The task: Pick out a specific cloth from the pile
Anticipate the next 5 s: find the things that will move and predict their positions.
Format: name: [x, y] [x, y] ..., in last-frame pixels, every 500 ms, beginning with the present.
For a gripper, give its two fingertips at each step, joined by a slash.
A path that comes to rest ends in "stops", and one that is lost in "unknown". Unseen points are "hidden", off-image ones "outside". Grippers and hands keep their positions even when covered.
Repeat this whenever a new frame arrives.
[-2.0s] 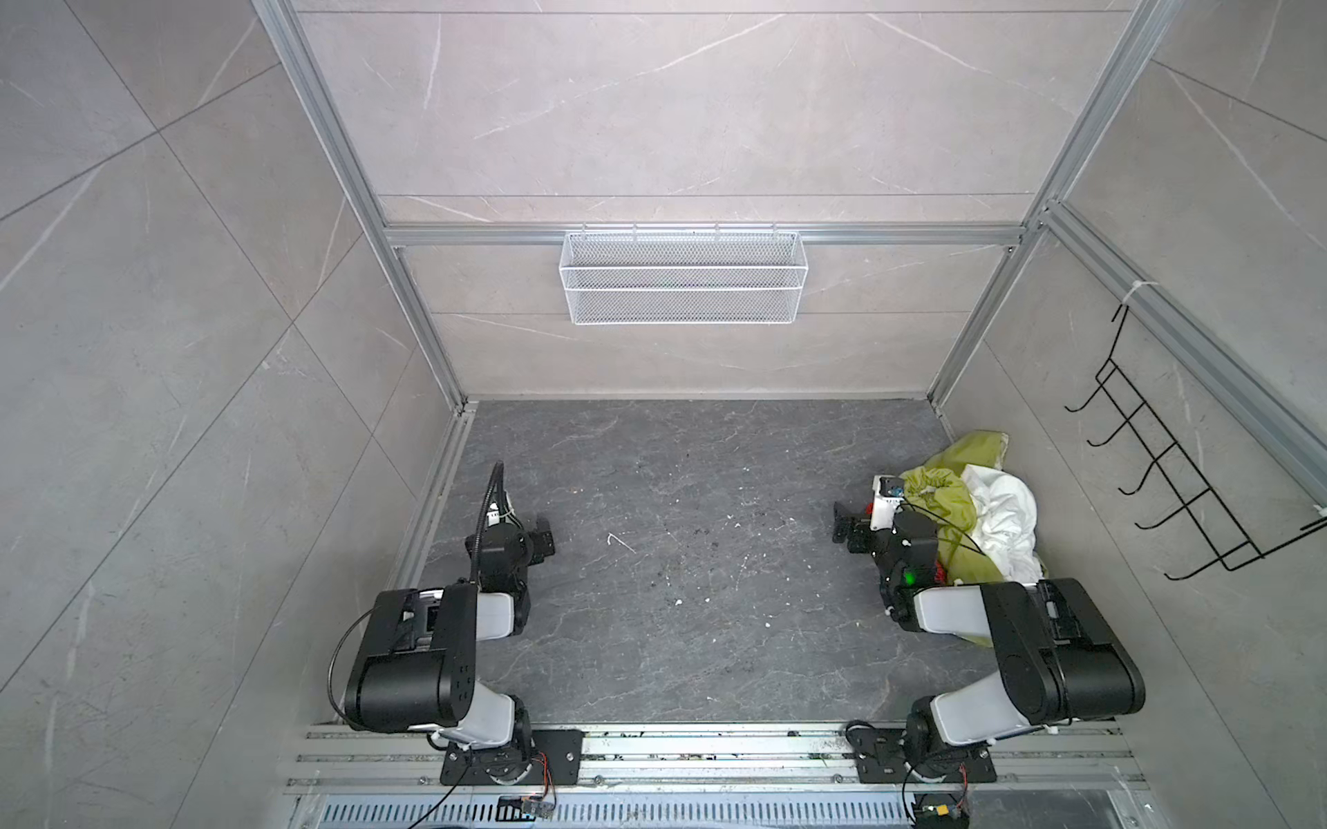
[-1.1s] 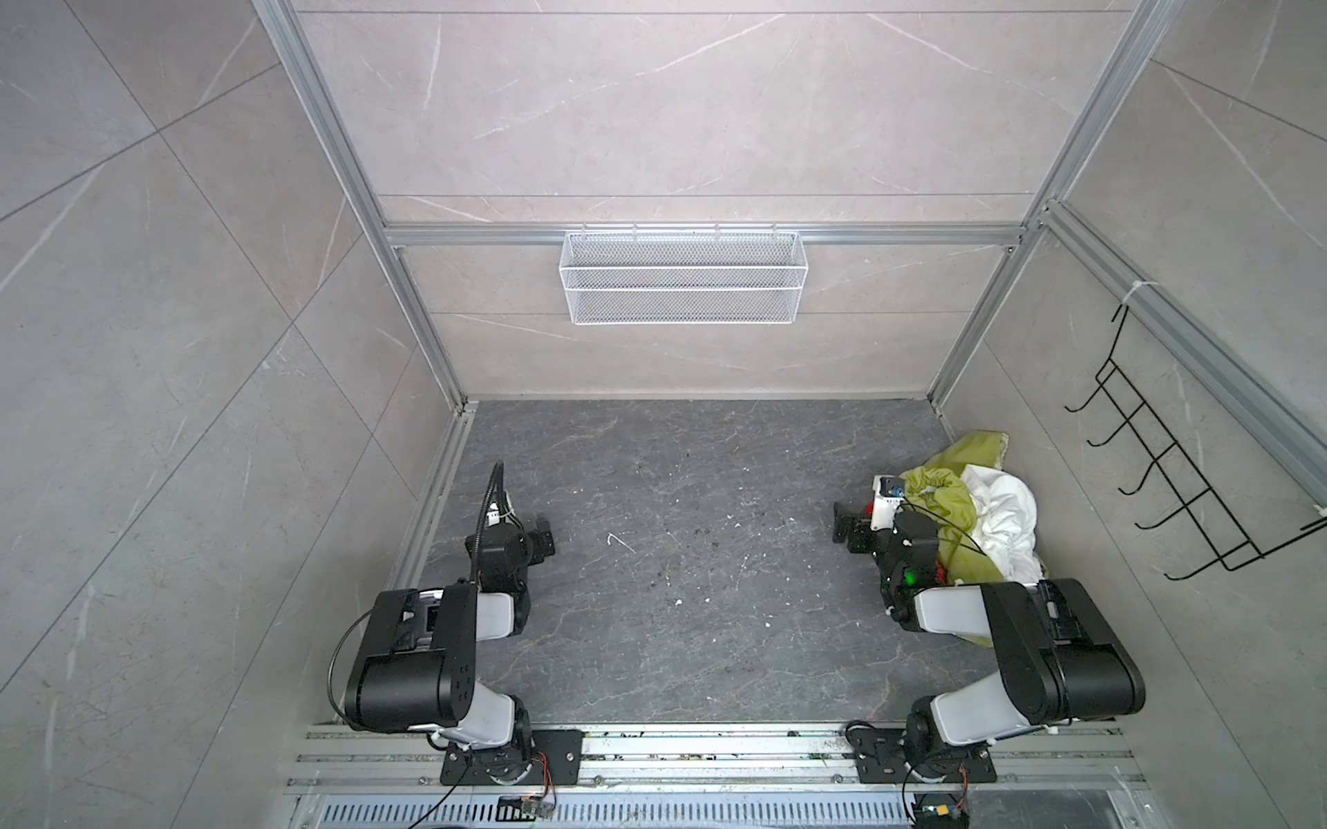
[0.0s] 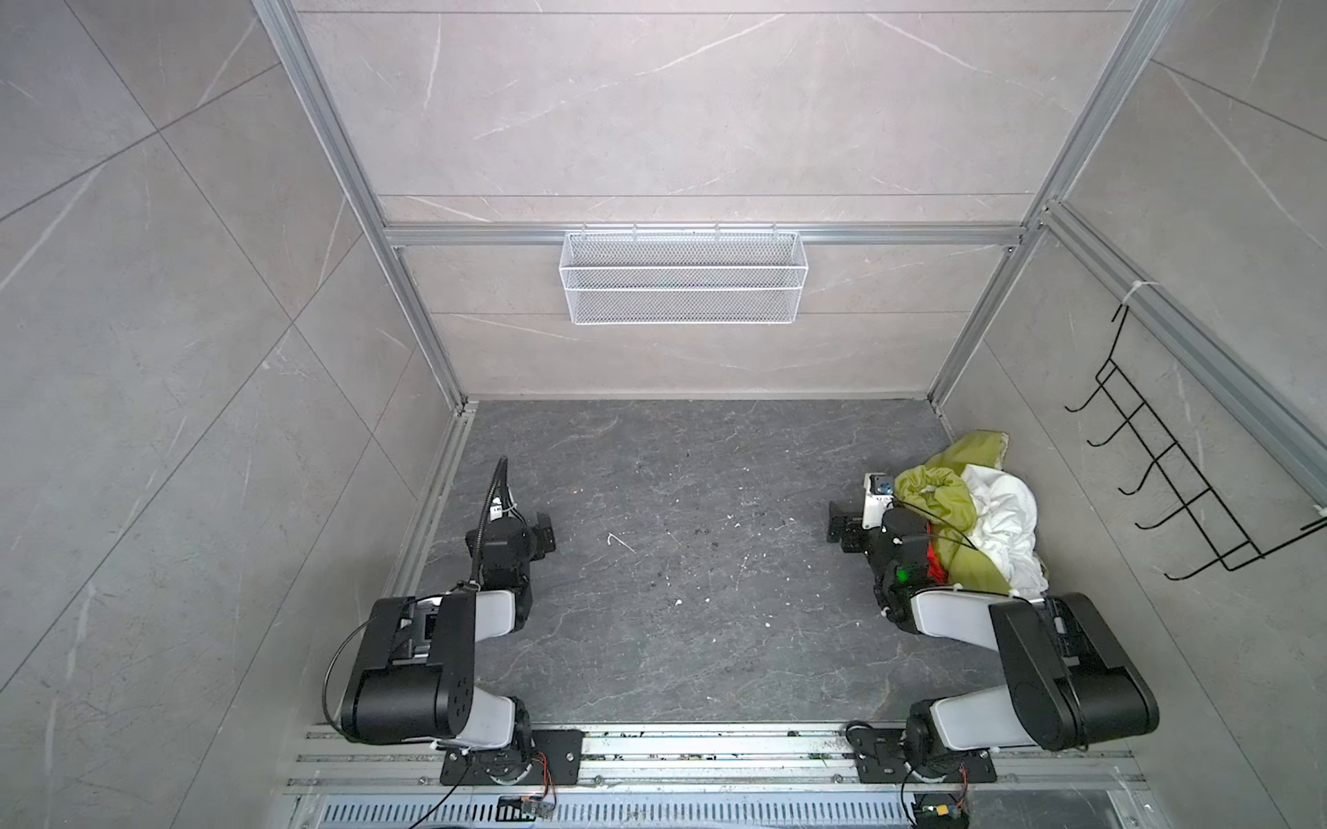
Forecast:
left gripper: [487, 514]/[545, 514] [481, 485]/[543, 485] [552, 497]/[610, 502] [576, 502]/[634, 509] [584, 504]/[640, 513] [587, 506]/[643, 514] stops
right gripper: [831, 502]/[889, 502] [809, 470]/[869, 468] [813, 524]/[865, 510] [843, 586]/[878, 554] [855, 610]/[882, 567] [846, 603]/[879, 564] [846, 601]/[881, 562] [840, 597]/[879, 560] [842, 599]/[879, 560] [853, 601]/[886, 559] [866, 589]/[891, 553]

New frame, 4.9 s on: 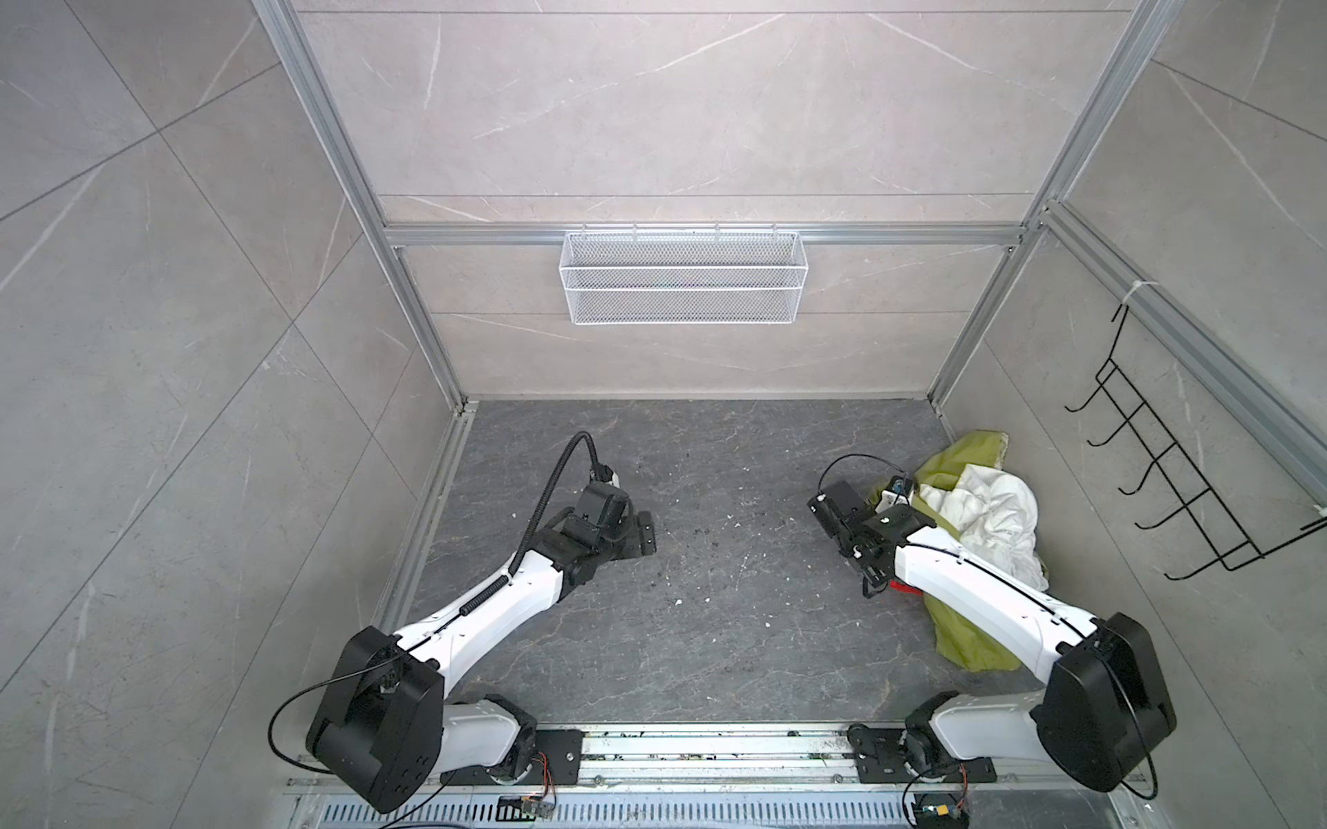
red cloth: [900, 551] [899, 551] [895, 551] [882, 548] [868, 543] [865, 543] [843, 547] [805, 541] [790, 528] stops
left gripper: [597, 508]/[651, 516] [596, 503]/[651, 511] [600, 500]/[654, 510] [616, 497]/[667, 511] [641, 495]/[689, 514] [650, 488]/[696, 506] [651, 487]/[697, 506] [665, 493]/[704, 517] [696, 510]/[725, 544] [743, 520]/[770, 555] [752, 512]/[777, 546]
right gripper: [867, 595]/[892, 555] [863, 553]/[884, 536] [858, 523]/[869, 518] [849, 501]/[856, 499] [838, 498]/[845, 496] [834, 495]/[840, 493] [816, 499]/[820, 493] [809, 486]/[811, 480] [804, 464]/[806, 458] stops

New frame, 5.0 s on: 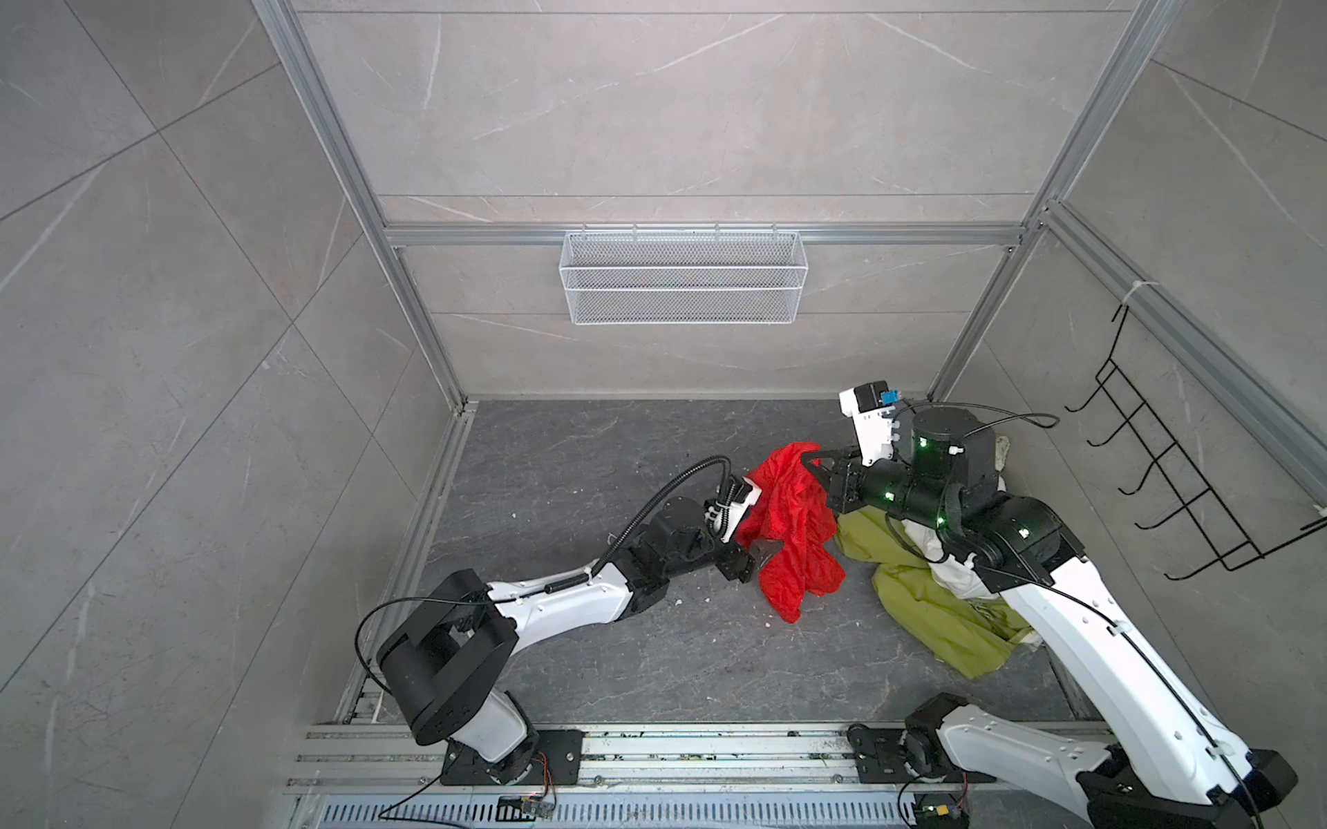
red cloth: [792, 524] [784, 524] [789, 523] [787, 521] [766, 510] [713, 487] [674, 480] [647, 477] [614, 460] [593, 473] [605, 487]
left gripper: [753, 512]/[777, 545] [742, 512]/[763, 543] [757, 516]/[767, 530] [757, 519]/[762, 527] [732, 510]/[736, 516] [674, 485]/[678, 491] [629, 470]/[635, 474] [593, 458]/[599, 462] [564, 437]/[570, 441] [568, 444]/[574, 448] [585, 450]/[591, 454]
right gripper: [800, 460]/[802, 454] [798, 458]/[800, 452] [796, 456]/[799, 450] [796, 456]/[798, 450] [780, 446]/[782, 440] [719, 421]/[721, 414] [682, 411]/[684, 404] [655, 406]/[657, 400] [591, 377]/[593, 371] [583, 394]/[585, 388] [616, 419]/[618, 412]

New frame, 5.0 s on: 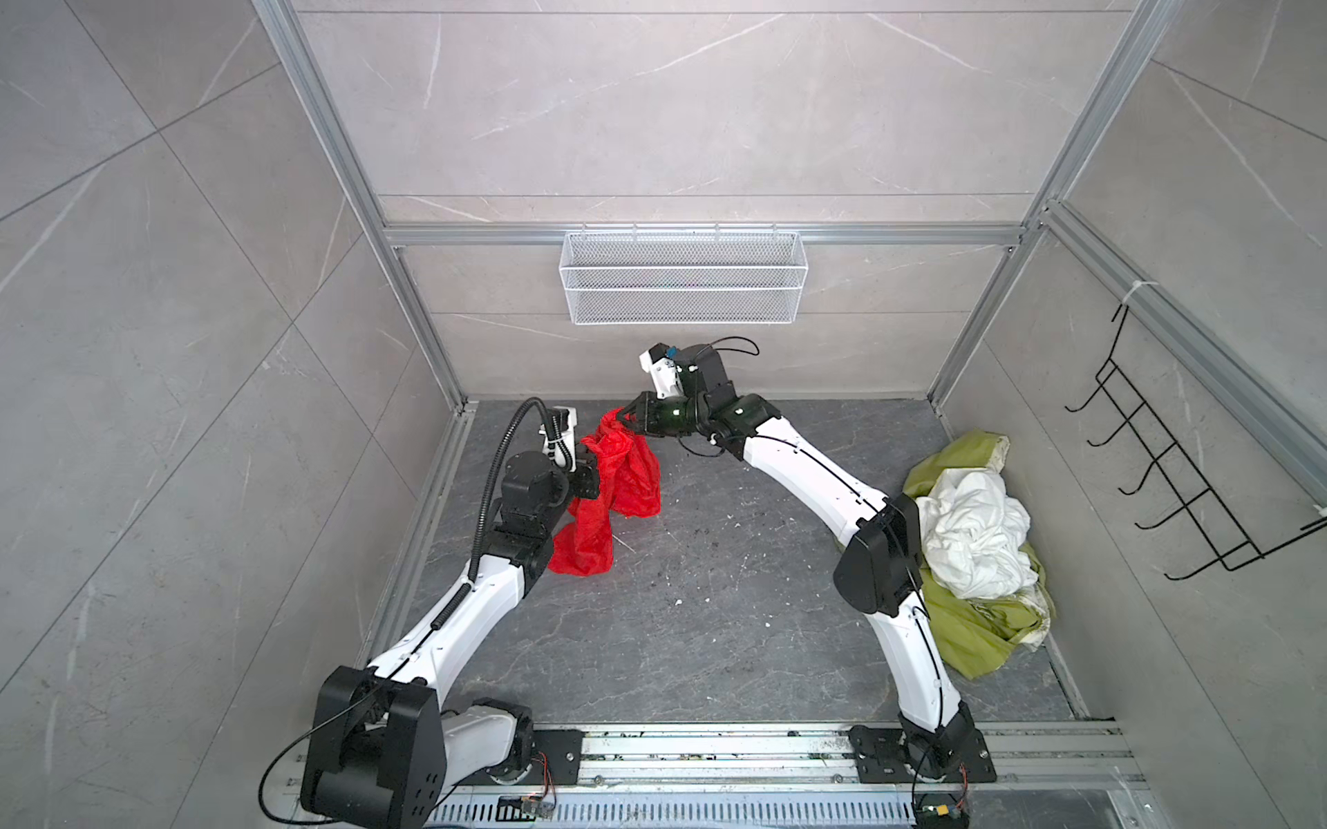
red cloth: [605, 487] [622, 481] [632, 483] [635, 492] [637, 496] stops
left gripper: [585, 450]/[591, 454] [610, 431]/[616, 435] [620, 437]/[626, 441] [607, 477]/[613, 481] [595, 498]/[601, 502] [592, 511]/[598, 515] [590, 518]/[597, 522] [587, 527]/[596, 531] [578, 528]/[600, 534] [563, 525]/[598, 534] [545, 520]/[593, 533]
right gripper: [616, 419]/[618, 412] [657, 421]/[659, 414] [674, 431]/[676, 425] [667, 446]/[669, 440] [663, 461]/[666, 454] [663, 474]/[666, 467] [664, 484]/[666, 477] [668, 497]/[671, 486] [668, 506]/[675, 482] [676, 497]/[692, 473] [686, 483]/[711, 462]

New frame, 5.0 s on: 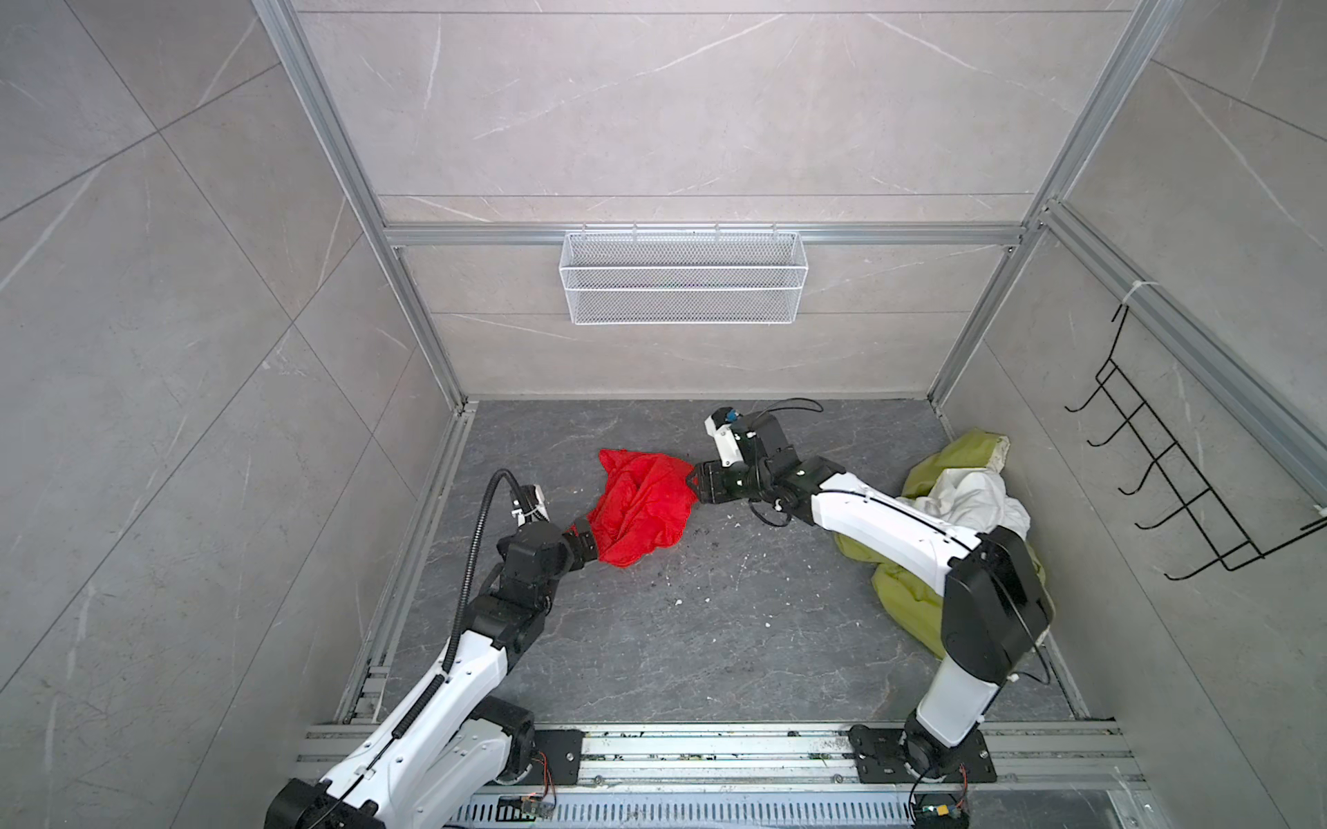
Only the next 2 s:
left gripper: [545, 520]/[593, 533] [521, 509]/[577, 515] [510, 510]/[566, 513] [498, 515]/[554, 515] [489, 512]/[547, 512]
right gripper: [686, 483]/[711, 462] [757, 471]/[806, 457] [818, 488]/[874, 482] [840, 494]/[896, 492] [840, 506]/[898, 506]

